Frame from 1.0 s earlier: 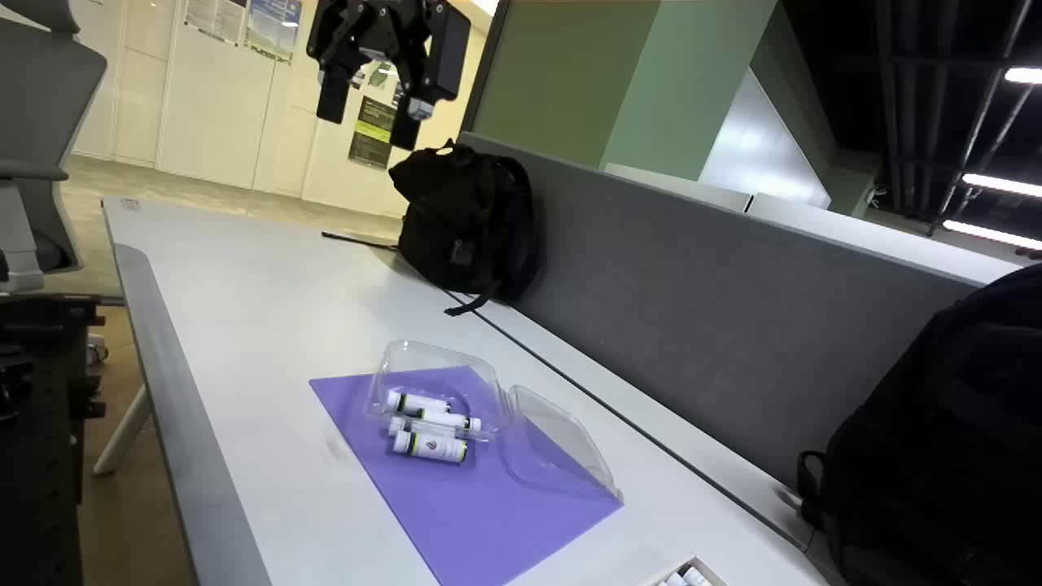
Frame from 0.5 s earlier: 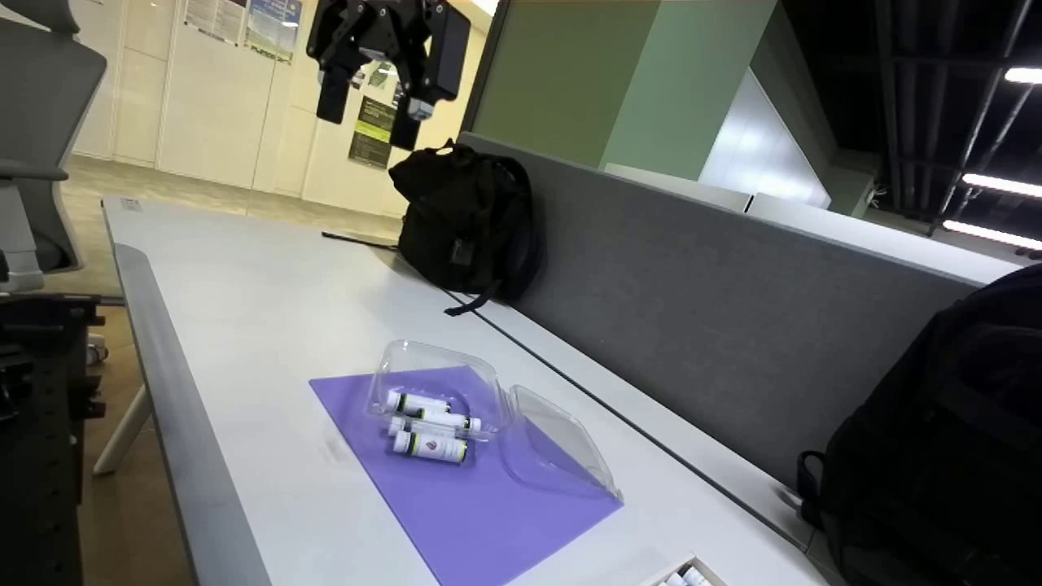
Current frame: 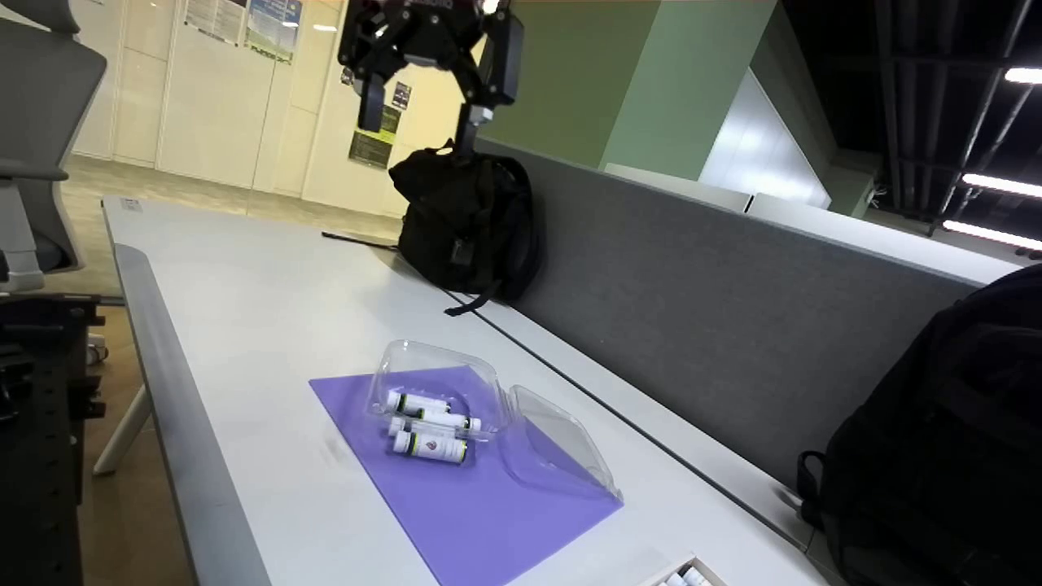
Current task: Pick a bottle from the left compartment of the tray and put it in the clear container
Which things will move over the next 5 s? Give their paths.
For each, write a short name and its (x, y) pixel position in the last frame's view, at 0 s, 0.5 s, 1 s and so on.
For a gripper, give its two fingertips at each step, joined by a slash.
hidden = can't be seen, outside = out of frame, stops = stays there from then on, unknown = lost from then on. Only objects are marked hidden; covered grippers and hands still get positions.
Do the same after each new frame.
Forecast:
black Robotiq gripper: (368, 129)/(461, 160) (499, 177)/(617, 187) (526, 187)/(646, 199) (561, 277)/(686, 283) (574, 351)/(708, 357) (585, 423)/(730, 431) (656, 455)/(771, 437) (698, 483)/(792, 448) (674, 512)/(771, 478) (638, 559)/(731, 528) (632, 584)/(721, 577)

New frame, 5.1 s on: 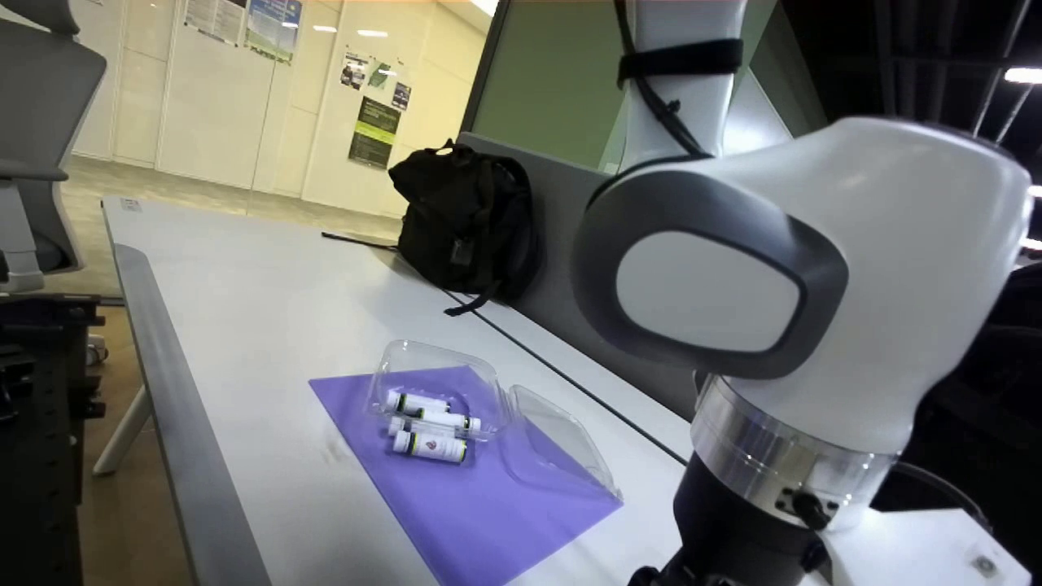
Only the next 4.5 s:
white bottle with yellow-green band: hidden hidden hidden hidden hidden hidden hidden (604, 409) (520, 393) (441, 378)
wooden tray of bottles: hidden (689, 578) (674, 575) hidden hidden hidden (668, 575) stops
black Robotiq gripper: (640, 584)/(728, 584) (653, 584)/(734, 584) (619, 584)/(701, 584) (575, 584)/(651, 584) (589, 584)/(635, 584) (625, 584)/(645, 584) (646, 547)/(664, 543) (597, 424)/(613, 408) (514, 402)/(529, 389) (436, 381)/(451, 371)

